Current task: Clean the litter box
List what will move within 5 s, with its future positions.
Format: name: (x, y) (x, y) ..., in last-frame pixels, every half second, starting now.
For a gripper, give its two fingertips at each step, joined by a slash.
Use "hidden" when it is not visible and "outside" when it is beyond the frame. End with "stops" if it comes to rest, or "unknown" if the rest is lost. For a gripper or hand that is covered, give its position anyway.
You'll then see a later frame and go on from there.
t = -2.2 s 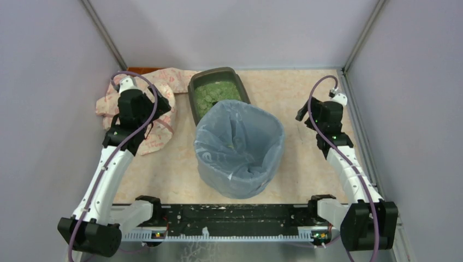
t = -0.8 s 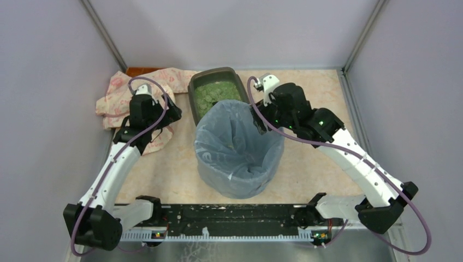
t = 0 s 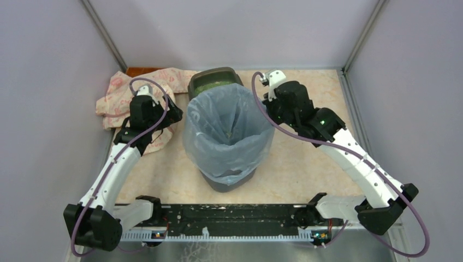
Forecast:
grey bin with blue liner: (229, 136) (252, 127) (275, 117) (292, 109) (293, 106) stops
dark litter box with green litter: (221, 103) (221, 103) (221, 103) (221, 103) (221, 103) (221, 103) (221, 103) (220, 105) (217, 112) (216, 118) (216, 120)
black slotted scoop: hidden (232, 109) (232, 109) (232, 109) (232, 109) (232, 109) (232, 109) (231, 112) (227, 120) (226, 126) (226, 128)
green litter clump: hidden (205, 98) (205, 98) (205, 98) (205, 98) (205, 98) (205, 98) (205, 100) (204, 105) (204, 111) (203, 112)
robot's left gripper: (163, 119)/(181, 111) (163, 119)/(181, 111) (165, 118)/(183, 110) (169, 118)/(186, 111) (188, 120)/(202, 114) (197, 115)/(215, 109) (194, 121)/(211, 114) (196, 125)/(205, 121) (190, 136)/(198, 133) (184, 137)/(202, 132) (185, 137)/(203, 132)
robot's right gripper: (269, 110)/(269, 109) (291, 103)/(291, 103) (321, 98)/(322, 98) (340, 103)/(340, 103) (326, 105)/(337, 106) (328, 95)/(348, 99) (308, 94)/(329, 94) (306, 97)/(326, 96) (309, 97)/(330, 99) (319, 95)/(342, 101) (332, 95)/(335, 96)

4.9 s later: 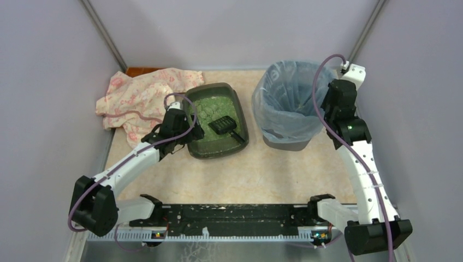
grey bin with blue liner: (292, 104) (286, 98) (280, 91) (276, 90) stops
robot's left gripper: (185, 137)/(203, 132) (185, 140)/(203, 135) (185, 141)/(203, 136) (187, 137)/(205, 131) (198, 119)/(216, 114) (221, 133)/(240, 140) (224, 136)/(240, 149) (227, 133)/(242, 147) (230, 124)/(245, 138) (232, 125)/(241, 133) (235, 119)/(236, 120)
robot's right gripper: (331, 96)/(336, 97) (328, 91)/(328, 91) (317, 80)/(317, 80) (302, 81)/(316, 85) (317, 80)/(334, 84) (306, 96)/(322, 98) (301, 99)/(317, 101) (301, 99)/(316, 100) (300, 99)/(316, 100) stops

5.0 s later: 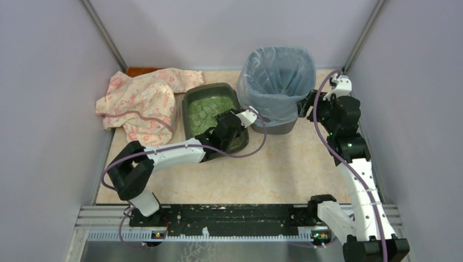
black slotted scoop: (229, 122) (223, 119) (207, 110) (199, 103) (203, 102) (210, 103) (203, 114) (207, 119) (208, 123) stops
robot's left gripper: (235, 119)/(236, 120) (226, 113)/(228, 114) (211, 109)/(213, 110) (198, 102)/(200, 103) (188, 103)/(190, 103) (190, 96)/(191, 96) (179, 110)/(180, 110) (179, 114)/(179, 114) (180, 116)/(180, 116) (184, 122)/(180, 120) (183, 125)/(179, 124)
robot's right gripper: (298, 101)/(313, 102) (297, 101)/(311, 102) (295, 100)/(310, 101) (269, 99)/(283, 96) (231, 117)/(244, 110) (229, 117)/(242, 109) (226, 118)/(239, 111) (221, 125)/(234, 116) (222, 121)/(223, 121) stops

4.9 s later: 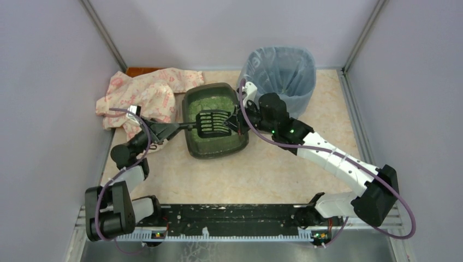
black slotted scoop: (205, 124) (205, 126) (204, 127) (204, 127) (204, 125) (204, 124) (203, 124) (203, 125) (203, 125) (203, 123) (201, 110)
robot's left gripper: (183, 125)/(179, 124) (182, 125)/(180, 126) (184, 129)/(182, 131) (185, 130)/(182, 135) (185, 130)/(183, 138) (184, 130)/(183, 136) (183, 126)/(182, 134) (182, 128)/(182, 130) (182, 128)/(182, 129) (183, 126)/(183, 127) (179, 111)/(179, 111)
robot's right gripper: (222, 123)/(222, 123) (222, 124)/(222, 124) (220, 125)/(221, 125) (221, 123)/(221, 123) (221, 122)/(221, 122) (221, 122)/(221, 122) (220, 122)/(221, 122) (220, 122)/(220, 122) (219, 122)/(220, 122) (219, 123)/(224, 120) (227, 118)/(233, 114)

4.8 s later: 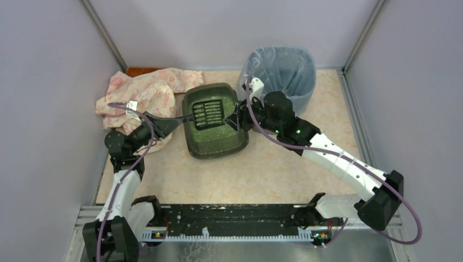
black slotted scoop: (202, 116) (198, 97) (203, 96) (204, 102) (206, 105) (213, 105) (213, 106) (212, 107) (209, 108) (209, 106) (203, 107)
robot's left gripper: (181, 119)/(181, 119) (181, 99)/(182, 99) (195, 95)/(197, 95) (200, 100)/(202, 100) (202, 102)/(204, 103) (213, 97)/(215, 98) (208, 100)/(210, 101) (206, 103)/(208, 103) (201, 107)/(203, 107) (201, 108)/(203, 108) (195, 104)/(197, 103)
robot's right gripper: (223, 120)/(230, 115) (229, 125)/(235, 121) (233, 125)/(239, 121) (233, 125)/(238, 121) (236, 125)/(240, 122) (238, 125)/(243, 122) (240, 127)/(245, 124) stops

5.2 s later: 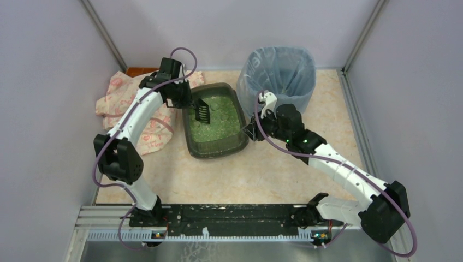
black slotted scoop: (199, 109) (210, 114) (221, 115) (225, 119) (223, 123) (221, 121) (215, 113) (208, 109) (207, 107) (207, 97) (205, 74)
green litter clump: hidden (203, 114) (203, 114) hidden (221, 106) (222, 108) (220, 108) (214, 104) (214, 101) (214, 91) (211, 69)
robot's left gripper: (193, 107)/(195, 107) (206, 111)/(208, 111) (214, 113)/(216, 113) (216, 119)/(217, 119) (212, 127)/(213, 126) (207, 126)/(208, 125) (203, 115)/(204, 114) (195, 123)/(195, 122) (194, 120)/(194, 119) (192, 107)/(192, 106) (190, 84)/(190, 82)

